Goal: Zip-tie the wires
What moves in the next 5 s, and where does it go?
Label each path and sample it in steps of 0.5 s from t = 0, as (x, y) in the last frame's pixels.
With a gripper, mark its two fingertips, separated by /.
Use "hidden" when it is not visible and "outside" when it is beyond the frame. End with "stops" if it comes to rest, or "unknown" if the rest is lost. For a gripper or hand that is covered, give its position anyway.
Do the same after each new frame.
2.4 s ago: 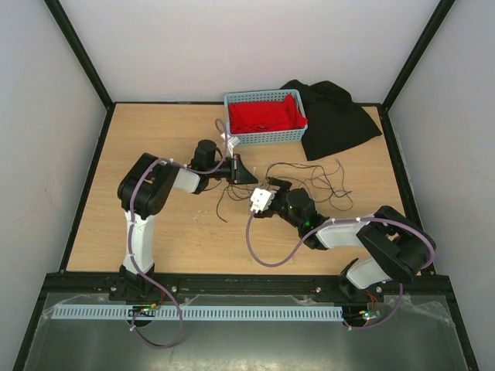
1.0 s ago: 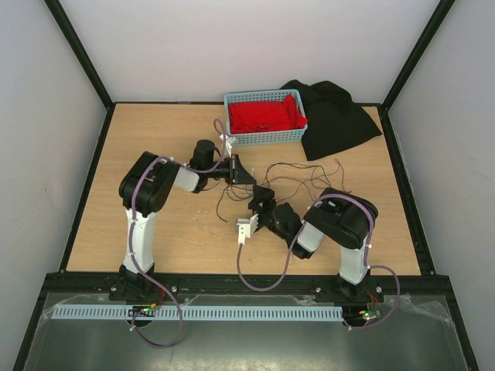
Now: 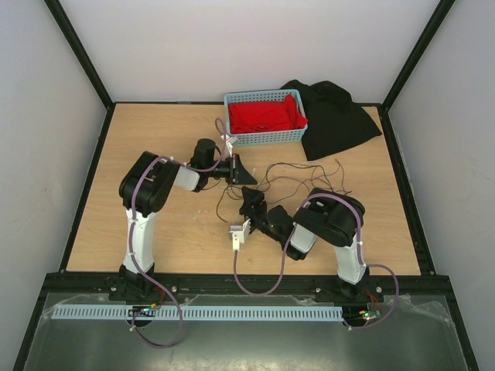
bundle of thin wires: (291, 185) (291, 185) (291, 185) (291, 185) (291, 185) (291, 185) (289, 187) (286, 190) (284, 192) stops
white zip tie: (254, 183) (253, 184) (252, 186) (250, 191) (249, 194) (253, 186) (253, 187) (252, 194) (253, 199) (255, 204) (257, 207)
robot's left gripper: (256, 182)/(256, 182) (256, 182)/(257, 182) (257, 181)/(257, 181) (257, 182)/(258, 182) (257, 182)/(258, 182) (258, 184)/(258, 184) (258, 186)/(258, 186) (257, 195)/(257, 195) stops
robot's right gripper: (242, 205)/(241, 189) (243, 205)/(242, 189) (239, 210)/(237, 194) (236, 215)/(233, 202) (236, 212)/(236, 212) (234, 197)/(234, 197) (243, 207)/(243, 207) (247, 212)/(247, 212) (247, 216)/(247, 216) (249, 221)/(249, 221) (253, 227)/(253, 227)

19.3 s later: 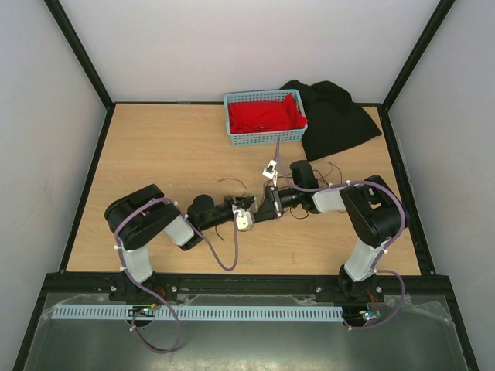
white zip tie: (256, 206) (256, 206) (256, 206) (256, 207) (257, 208) (258, 209) (258, 210) (260, 212) (261, 214) (260, 214) (259, 219)
robot's right gripper: (252, 220)/(253, 220) (252, 220)/(252, 219) (252, 216)/(252, 216) (252, 216)/(252, 216) (255, 219)/(255, 219) (255, 220)/(255, 219) (255, 218)/(257, 215) (258, 210)/(262, 206) (255, 200)/(260, 196) (253, 201)/(256, 199) (254, 202)/(254, 202)

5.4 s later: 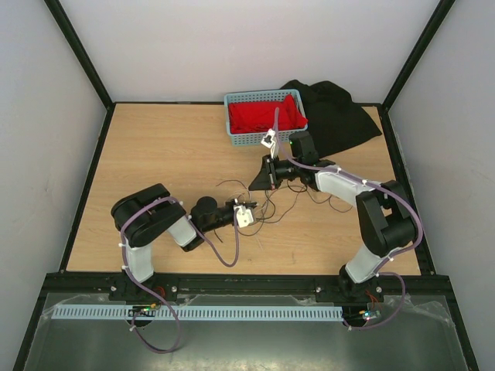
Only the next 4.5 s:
bundle of thin wires: (279, 196) (280, 197) (281, 199) (282, 201) (282, 202) (282, 201) (278, 199) (271, 195) stops
white zip tie: (256, 228) (255, 229) (256, 229) (256, 229) (257, 223) (256, 217) (252, 212) (244, 206) (238, 204) (238, 203)
robot's left gripper: (257, 204)/(257, 204) (257, 204)/(257, 205) (257, 203)/(257, 203) (256, 200)/(257, 200) (257, 199)/(257, 200) (257, 199)/(257, 199) (256, 198)/(257, 199) (247, 195)/(247, 195) (239, 193)/(239, 193) (242, 196)/(242, 196)
robot's right gripper: (249, 188)/(249, 188) (260, 181)/(263, 178) (269, 189)/(286, 178) (273, 212)/(283, 209) (266, 233)/(276, 232) (260, 232)/(266, 232) (256, 227)/(257, 227) (240, 220)/(240, 220) (229, 216)/(234, 214) (239, 222)/(248, 211)

